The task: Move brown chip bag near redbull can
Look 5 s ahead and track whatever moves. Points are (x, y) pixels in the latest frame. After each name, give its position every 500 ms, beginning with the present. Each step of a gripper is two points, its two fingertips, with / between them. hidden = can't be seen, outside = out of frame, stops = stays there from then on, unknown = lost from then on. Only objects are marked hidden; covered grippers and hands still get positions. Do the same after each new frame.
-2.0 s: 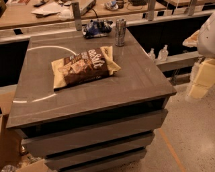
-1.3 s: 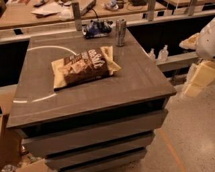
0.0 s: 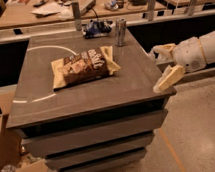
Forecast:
brown chip bag: (84, 68) (84, 68) (84, 68) (84, 68) (84, 68) (83, 68) (80, 68) (83, 68) (85, 67) (95, 64) (105, 61)
robot gripper: (154, 49)/(156, 90) (151, 53)/(149, 93) (144, 55)/(139, 93) (135, 55)/(127, 91) (124, 58)/(118, 86) (113, 62)/(110, 79) (108, 69)/(107, 72) (111, 66)/(111, 69) (114, 64)/(114, 67) (122, 61)/(121, 64) (132, 56)/(131, 58)

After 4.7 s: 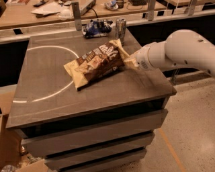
brown chip bag: (98, 63) (109, 60) (117, 57) (122, 55) (128, 53) (129, 51) (130, 50) (130, 48) (129, 47) (128, 47) (126, 47)
robot gripper: (125, 59)/(124, 62) (135, 54)/(135, 57) (142, 51)/(142, 53) (147, 48)/(147, 50) (153, 46)/(152, 48) (153, 43)/(152, 45) (152, 40)/(152, 42) (151, 38)/(150, 40) (148, 36)/(148, 38) (147, 36)/(147, 38) (146, 36)/(145, 41)

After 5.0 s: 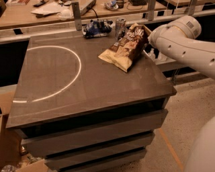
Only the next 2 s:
brown chip bag: (126, 47) (123, 50) (122, 51) stops
robot gripper: (146, 36)/(145, 41) (149, 32)/(140, 45) (153, 34)/(143, 49) (159, 40)/(150, 53) (165, 45)/(157, 57)

